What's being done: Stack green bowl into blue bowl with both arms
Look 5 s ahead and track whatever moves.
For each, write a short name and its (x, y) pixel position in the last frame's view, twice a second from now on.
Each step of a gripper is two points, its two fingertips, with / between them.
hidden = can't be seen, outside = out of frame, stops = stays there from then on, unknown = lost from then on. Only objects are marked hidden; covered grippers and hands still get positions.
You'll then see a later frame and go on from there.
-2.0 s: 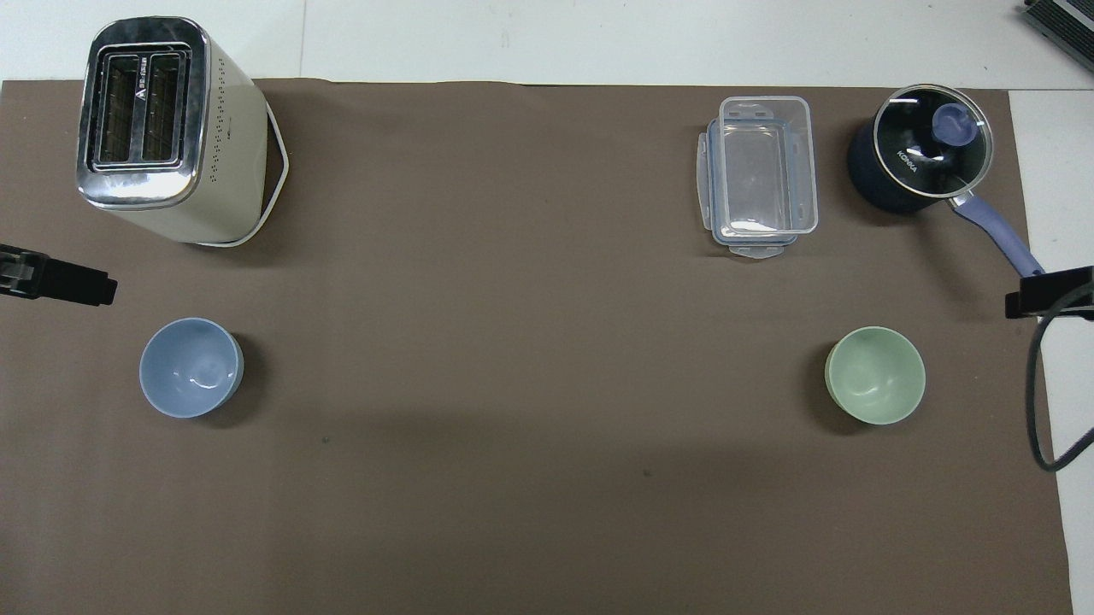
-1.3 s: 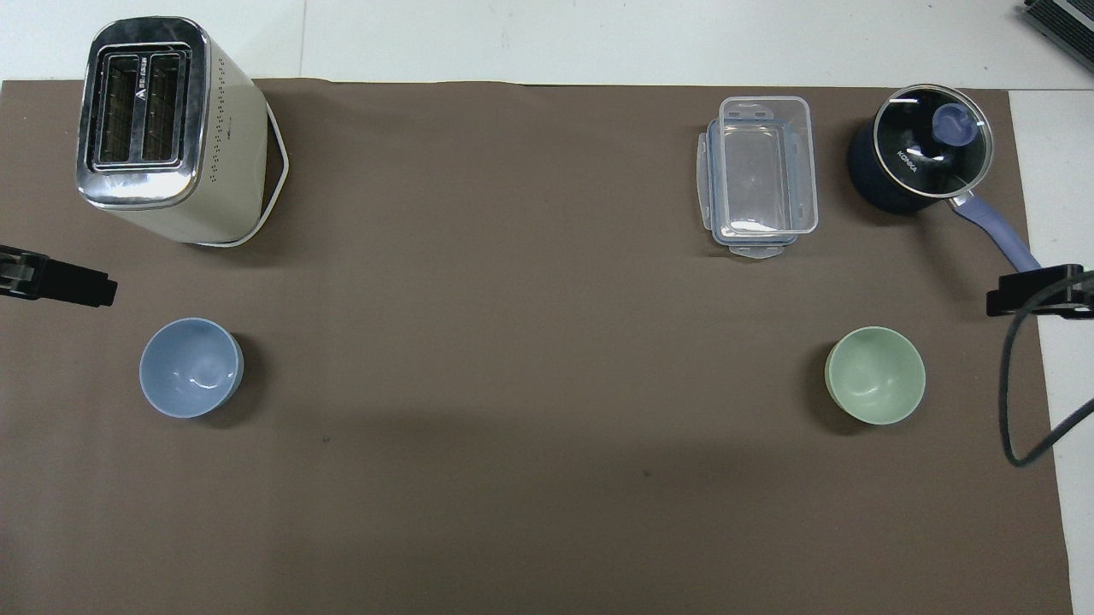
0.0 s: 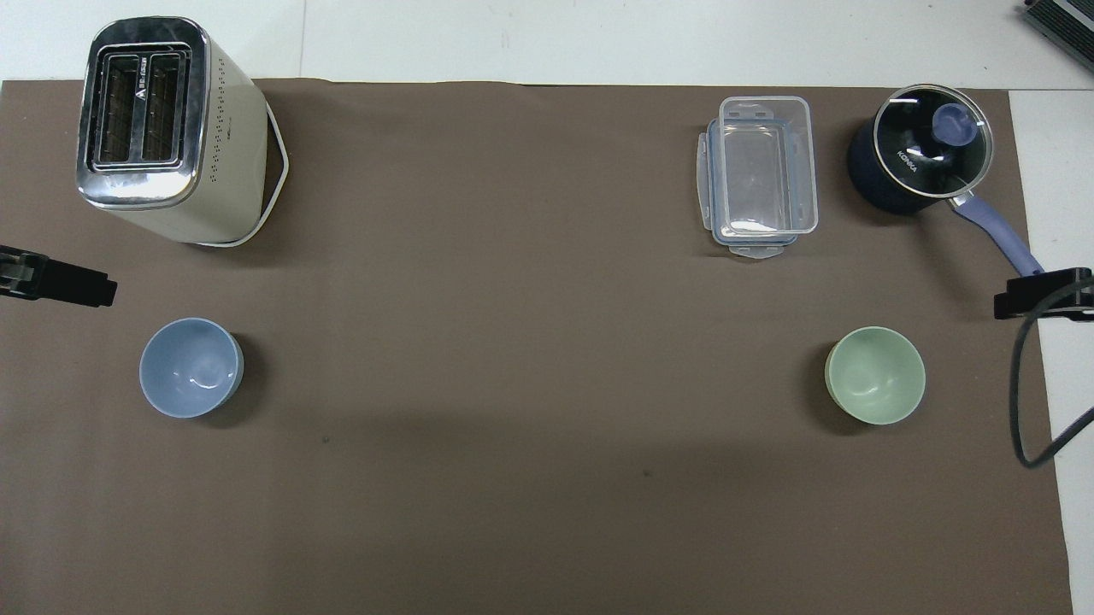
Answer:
robot's left gripper: (101, 292)/(0, 274) (102, 292)/(1, 274) (103, 293)/(2, 274) (103, 293)/(3, 274) (103, 293)/(3, 275) (104, 294)/(4, 276) (104, 296)/(4, 278) (100, 302)/(7, 290) (109, 319)/(34, 309) (156, 343)/(94, 336) (170, 366)/(130, 364)
robot's right gripper: outside/(1003, 306) outside/(1003, 306) outside/(1003, 307) outside/(1003, 306) outside/(1010, 306) outside/(1015, 306) outside/(1007, 301) (1009, 289)/(929, 294) (990, 333)/(924, 343) (945, 362)/(885, 371) (926, 366)/(890, 371)

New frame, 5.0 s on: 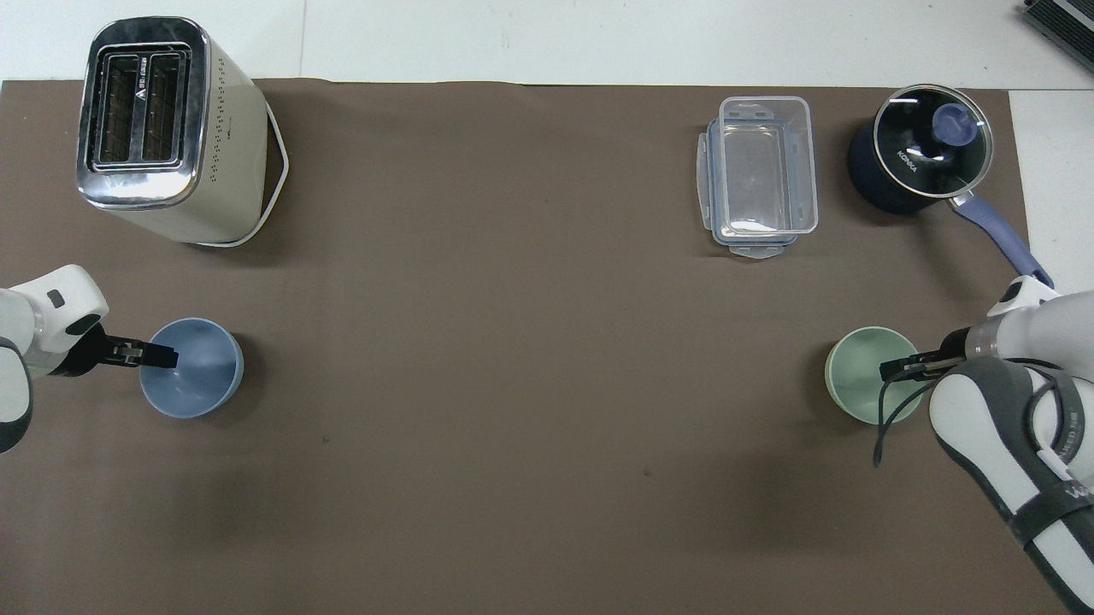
blue bowl: (191, 367) (195, 369) (236, 357) (405, 354) (471, 373) (476, 376) (474, 377) (473, 378) (473, 378) (473, 378) hidden
green bowl: (875, 376) (867, 374) (876, 352) (891, 295) (850, 280) (784, 288) (717, 300) (644, 313) (566, 324) (483, 364) (471, 379)
robot's left gripper: (170, 366)/(130, 364) (155, 367)/(152, 367) (227, 347)/(224, 347) (369, 352)/(366, 352) (430, 372)/(427, 372) (436, 376)/(432, 376) (454, 366)/(406, 364) (322, 320)/(249, 311) (181, 273)/(89, 264) (117, 272)/(16, 265) (119, 294)/(18, 287)
robot's right gripper: (926, 366)/(890, 371) (909, 367)/(906, 367) (930, 332)/(927, 332) (950, 290)/(947, 290) (899, 279)/(896, 279) (828, 295)/(825, 295) (751, 310)/(748, 310) (655, 324)/(652, 324) (551, 361)/(548, 360) (520, 387)/(517, 386) (522, 388)/(519, 387)

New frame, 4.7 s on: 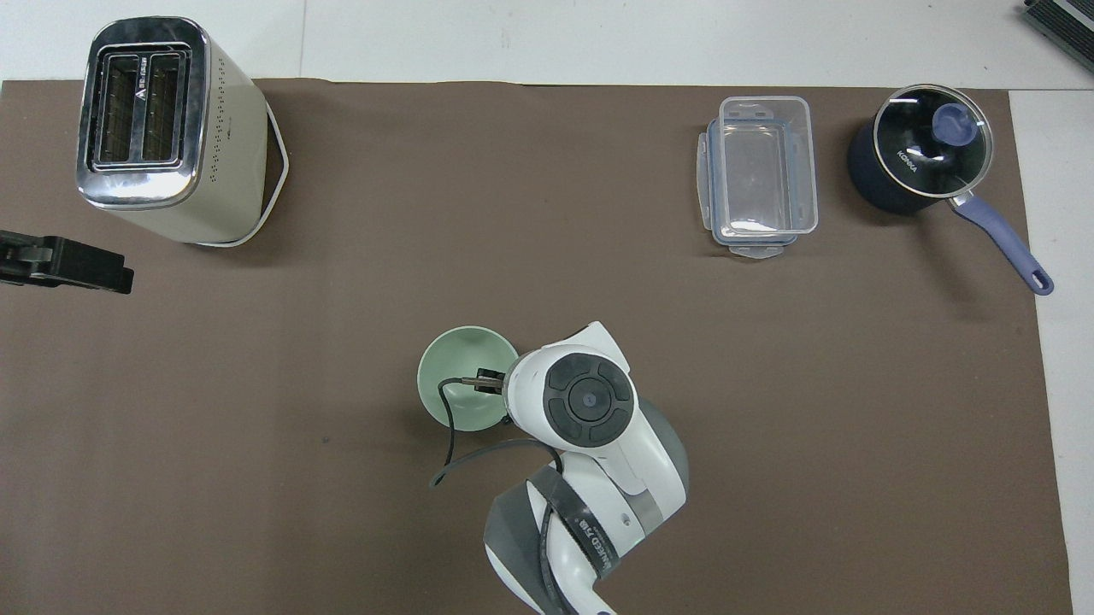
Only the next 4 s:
robot's left gripper: (119, 282)/(18, 275) (118, 297)/(17, 290) (117, 297)/(16, 290) (117, 297)/(16, 290) (117, 297)/(16, 290) (117, 297)/(16, 290) (117, 297)/(16, 290) (117, 303)/(16, 296) (120, 310)/(20, 303)
robot's right gripper: (520, 387)/(517, 387) (523, 388)/(518, 387) (556, 363)/(504, 352) (686, 299)/(613, 289) (842, 271)/(760, 262) (956, 278)/(865, 267) (1049, 295)/(951, 279) (1082, 306)/(980, 296) outside/(995, 300)

